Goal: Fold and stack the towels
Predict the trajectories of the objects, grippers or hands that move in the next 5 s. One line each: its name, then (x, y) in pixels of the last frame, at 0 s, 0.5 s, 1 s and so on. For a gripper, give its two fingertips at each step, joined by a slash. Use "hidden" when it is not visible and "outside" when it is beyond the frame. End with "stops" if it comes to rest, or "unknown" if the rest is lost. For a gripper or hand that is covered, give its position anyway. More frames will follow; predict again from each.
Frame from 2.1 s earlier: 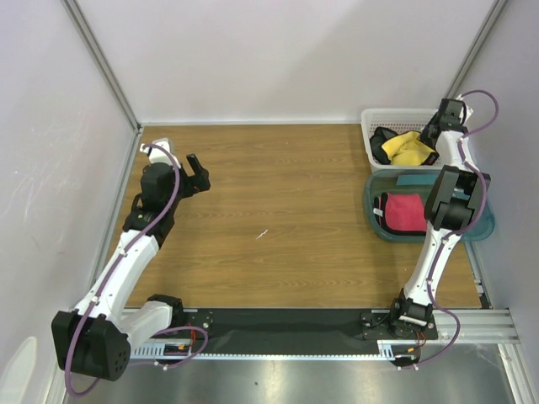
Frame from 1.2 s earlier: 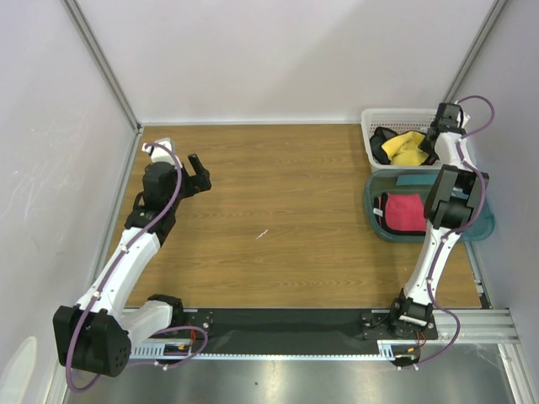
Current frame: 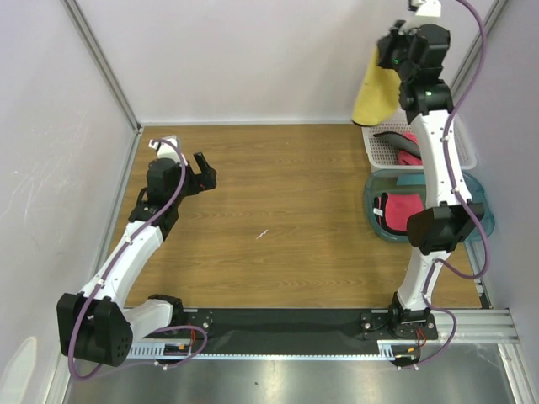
yellow and grey towel: (376, 91) (286, 104) (269, 146) (270, 154) (271, 152) (274, 151) (275, 151) (262, 145) (258, 154) (254, 163) (259, 188)
robot's left gripper: (187, 177)/(214, 171) (197, 168)/(222, 164) (209, 186)/(228, 178) (225, 196)/(238, 187) (236, 203)/(246, 192) (245, 186)/(254, 177) (255, 172)/(255, 172) (236, 147)/(236, 147) (225, 171)/(225, 171) (221, 198)/(221, 198) (222, 179)/(222, 179)
robot's right gripper: (381, 42)/(381, 42) (298, 53)/(298, 53) (263, 110)/(263, 110) (264, 115)/(264, 115) (265, 113)/(265, 113) (266, 114)/(266, 114) (268, 116)/(268, 116) (283, 114)/(283, 114) (295, 130)/(295, 130) (294, 165)/(294, 165) (295, 158)/(295, 158)

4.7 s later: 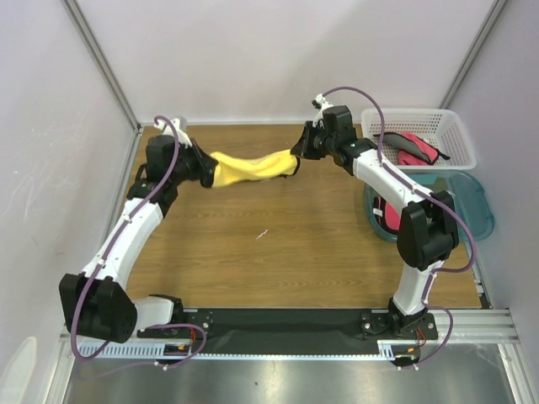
yellow and grey towel: (253, 167) (264, 206) (268, 220) (269, 225) (269, 226) (269, 226) (269, 226) (269, 226) (269, 226) (261, 212) (245, 169)
robot's left gripper: (216, 162)/(216, 162) (225, 218)/(225, 218) (228, 242)/(228, 242) (210, 237)/(229, 230) (208, 214)/(230, 206) (212, 225)/(232, 213) (219, 222)/(236, 210) (222, 223)/(237, 211) (224, 222)/(237, 211) (225, 202)/(225, 202) (204, 136)/(204, 136)
robot's right gripper: (292, 152)/(292, 152) (302, 189)/(302, 189) (312, 225)/(312, 225) (304, 205)/(316, 206) (294, 180)/(309, 183) (295, 185)/(308, 187) (297, 184)/(301, 185) (292, 180)/(302, 181) (293, 181)/(299, 182) (293, 170)/(293, 170) (285, 118)/(285, 118)

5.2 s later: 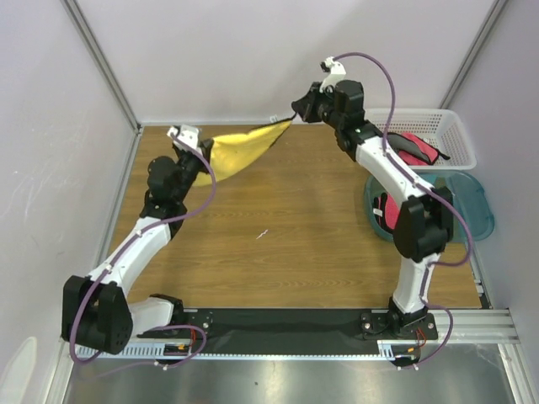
yellow and grey towel: (238, 151) (254, 187) (269, 223) (282, 252) (282, 252) (274, 244) (262, 228) (257, 219) stops
robot's left gripper: (212, 140)/(212, 140) (276, 222)/(279, 226) (256, 223)/(279, 237) (267, 209)/(285, 212) (266, 207)/(282, 208) (257, 202)/(273, 200) (230, 194)/(246, 188) (212, 181)/(227, 173) (223, 178)/(240, 172) (226, 209)/(242, 202) (223, 210)/(239, 203)
robot's right gripper: (294, 105)/(294, 105) (323, 196)/(326, 196) (325, 200)/(341, 200) (323, 217)/(327, 217) (324, 233)/(328, 233) (309, 215)/(312, 215) (289, 190)/(293, 191) (275, 174)/(282, 174) (270, 187)/(286, 183) (275, 244)/(286, 232) (269, 241)/(277, 230)

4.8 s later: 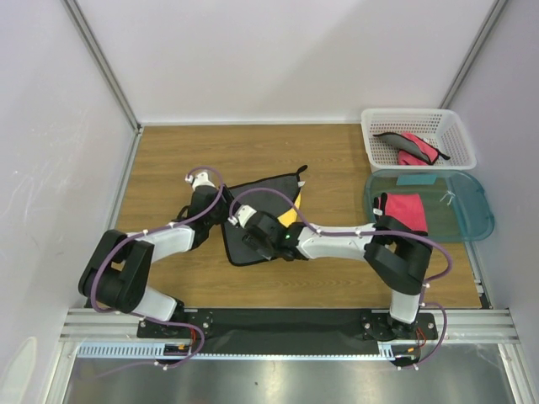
yellow and grey towel: (257, 219) (257, 219) (268, 218) (284, 226) (288, 229) (292, 231) (288, 232) (273, 229) (262, 227) (256, 224) (251, 221)
robot's left gripper: (224, 211)/(239, 204) (224, 207)/(240, 201) (228, 208)/(243, 202) (236, 207)/(251, 201) (266, 206)/(279, 203) (266, 214)/(280, 210) (256, 217)/(270, 212) (240, 218)/(255, 213) (213, 227)/(227, 219) (207, 236)/(221, 228) (210, 240)/(225, 233)
robot's right gripper: (265, 245)/(275, 232) (276, 230)/(276, 230) (306, 229)/(306, 229) (331, 241)/(331, 241) (337, 245)/(337, 245) (346, 244)/(346, 244) (347, 243)/(350, 245) (319, 218)/(327, 220) (288, 207)/(294, 208) (281, 208)/(285, 208) (270, 194)/(274, 194)

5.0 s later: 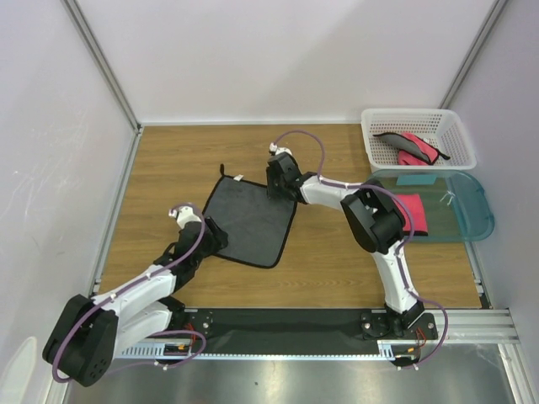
robot's left gripper: (211, 240)/(226, 234) (226, 232)/(242, 230) (226, 186)/(242, 181) (222, 185)/(236, 178) (222, 186)/(234, 177) (221, 185)/(232, 175) (226, 184)/(240, 176) (206, 205)/(224, 196) (199, 242)/(215, 232) (196, 248)/(208, 238) (198, 244)/(206, 238)
robot's right gripper: (269, 193)/(274, 192) (265, 183)/(271, 182) (271, 204)/(276, 203) (270, 224)/(275, 223) (274, 234)/(279, 233) (278, 235)/(282, 234) (277, 230)/(283, 229) (291, 175)/(303, 175) (288, 184)/(299, 184) (288, 190)/(298, 190) (284, 192)/(293, 191)

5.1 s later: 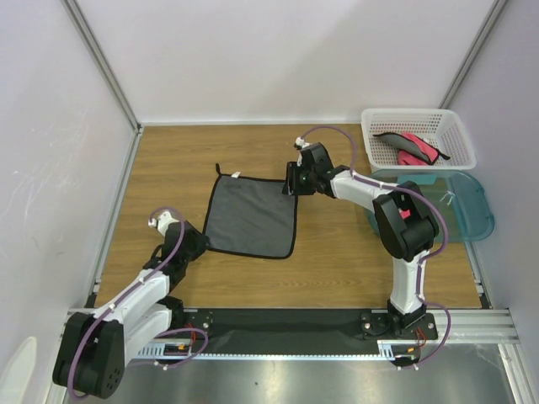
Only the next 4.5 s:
robot's left gripper: (199, 244)/(206, 237) (203, 241)/(203, 241) (208, 239)/(208, 239) (211, 244)/(211, 244) (212, 242)/(212, 242) (213, 243)/(213, 243) (217, 239)/(217, 239) (217, 238)/(217, 238) (209, 242)/(224, 232) (212, 243)/(223, 233)
robot's right gripper: (284, 192)/(293, 192) (277, 197)/(285, 196) (285, 217)/(293, 217) (290, 217)/(297, 217) (260, 223)/(268, 220) (231, 238)/(239, 227) (226, 250)/(231, 236) (230, 247)/(232, 244) stops

